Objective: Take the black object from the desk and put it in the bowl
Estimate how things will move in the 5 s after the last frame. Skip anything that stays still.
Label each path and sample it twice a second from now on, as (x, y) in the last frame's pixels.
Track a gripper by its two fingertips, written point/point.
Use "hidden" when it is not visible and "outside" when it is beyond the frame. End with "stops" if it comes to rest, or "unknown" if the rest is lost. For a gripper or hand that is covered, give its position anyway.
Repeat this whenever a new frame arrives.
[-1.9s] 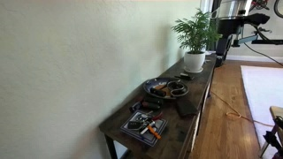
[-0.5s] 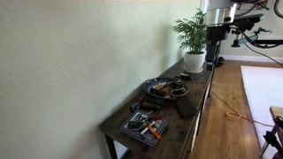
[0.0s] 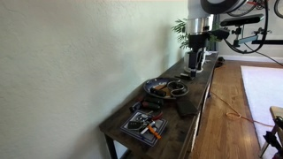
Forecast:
gripper: (198, 70)/(194, 76) (187, 73)/(182, 80) (187, 73)/(182, 80) (181, 76)/(176, 84) (171, 81)/(166, 89) (167, 82)/(162, 91) (165, 85)/(160, 94) (158, 89)/(154, 98) (152, 92)/(148, 102) (147, 97)/(144, 107) (146, 99)/(143, 110)

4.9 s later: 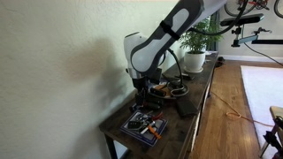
black oblong object: (151, 106) (151, 106) (151, 106) (151, 106) (151, 106) (151, 106) (151, 103) (154, 96) (157, 88) (162, 82) (164, 82)
gripper: (146, 99)/(143, 110) (146, 100)/(142, 110) (144, 102)/(141, 113) (146, 101)/(143, 112) (148, 102)/(145, 111) (149, 105)/(147, 110) (148, 103)/(147, 108) (150, 95)/(148, 100) (154, 85)/(153, 89) (159, 79)/(158, 83) (162, 80)/(160, 84)

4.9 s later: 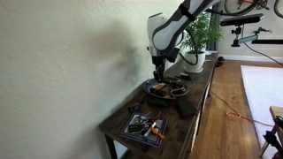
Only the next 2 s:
black oblong object: (164, 81) (162, 84) (160, 87) (159, 89) (159, 90)
gripper: (162, 79)/(160, 83) (160, 83)/(158, 86) (155, 84)/(153, 88) (155, 84)/(152, 90) (157, 80)/(152, 88)

